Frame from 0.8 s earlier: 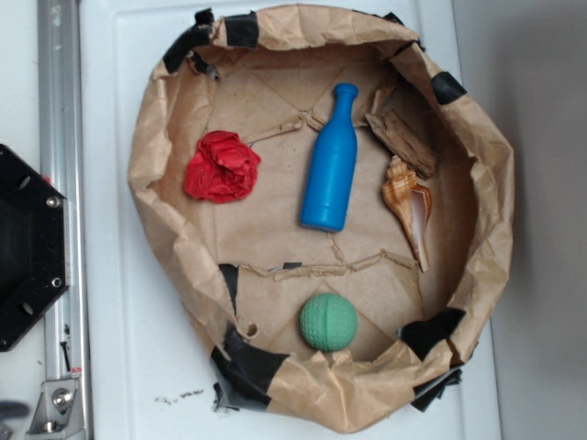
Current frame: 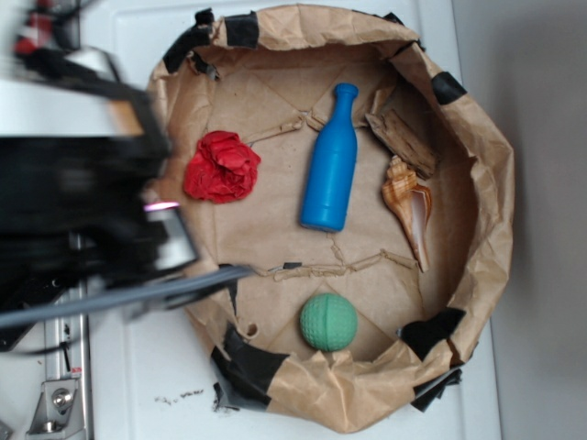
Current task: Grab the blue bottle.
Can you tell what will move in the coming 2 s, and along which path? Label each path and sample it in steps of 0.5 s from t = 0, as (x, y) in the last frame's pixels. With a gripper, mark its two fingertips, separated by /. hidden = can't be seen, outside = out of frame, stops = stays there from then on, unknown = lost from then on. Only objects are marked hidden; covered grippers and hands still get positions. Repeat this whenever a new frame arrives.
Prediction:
blue plastic bottle: (330, 167) (330, 167) (332, 169) (304, 109) (288, 73)
robot's right gripper: (126, 112)/(166, 223) (269, 119)/(325, 197) (316, 165)/(364, 215) (300, 105)/(336, 170) (282, 79)/(304, 170)

